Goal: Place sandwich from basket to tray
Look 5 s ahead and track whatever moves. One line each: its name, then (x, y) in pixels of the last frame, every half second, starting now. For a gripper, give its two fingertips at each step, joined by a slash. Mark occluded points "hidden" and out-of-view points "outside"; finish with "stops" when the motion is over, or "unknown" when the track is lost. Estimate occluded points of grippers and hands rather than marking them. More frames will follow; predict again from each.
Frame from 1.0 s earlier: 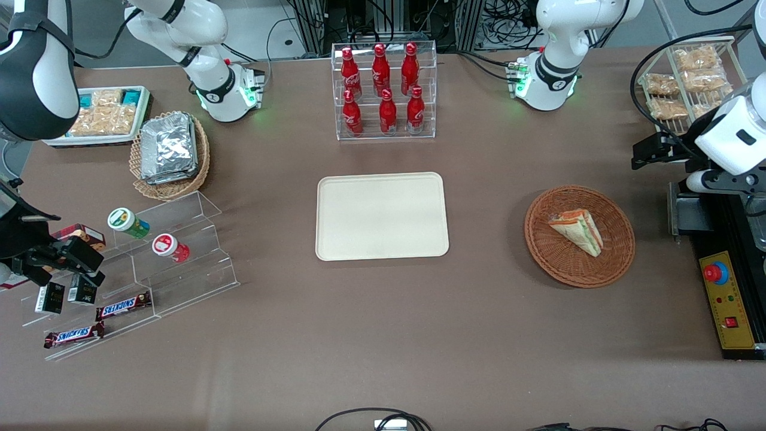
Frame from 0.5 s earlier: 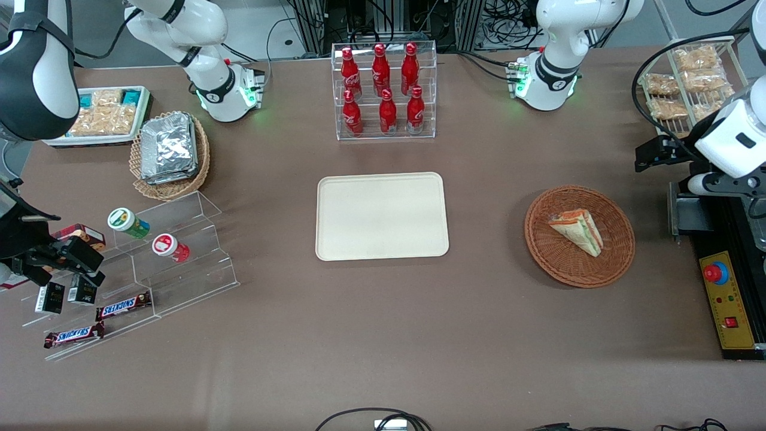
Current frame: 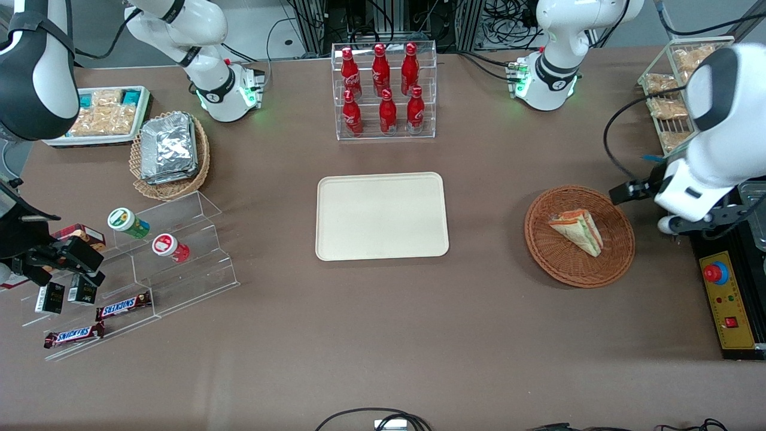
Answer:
triangular sandwich: (578, 231) (578, 231) (578, 231) (578, 231) (578, 231) (578, 231) (580, 231) (591, 225) (554, 221) (500, 219) (449, 216)
gripper: (616, 201)/(658, 192) (590, 219)/(621, 202) (580, 227)/(606, 206) (571, 230)/(593, 209) (565, 233)/(586, 213) (567, 233)/(587, 214) (574, 229)/(582, 221) (593, 219)/(597, 214) (547, 216)/(553, 212) (481, 204)/(488, 202) (441, 200)/(448, 200)

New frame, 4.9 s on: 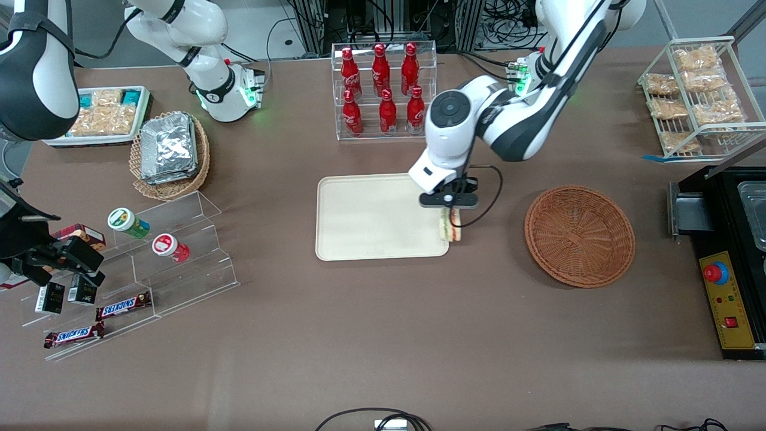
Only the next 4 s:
triangular sandwich: (452, 217) (427, 213) (415, 210) stops
gripper: (446, 201)/(452, 201) (414, 194)/(420, 195) (414, 200)/(419, 200) (405, 198)/(424, 200) (401, 215)/(433, 213) (457, 249)/(492, 235) (500, 244)/(537, 226) (560, 223)/(603, 210) (613, 186)/(662, 183)

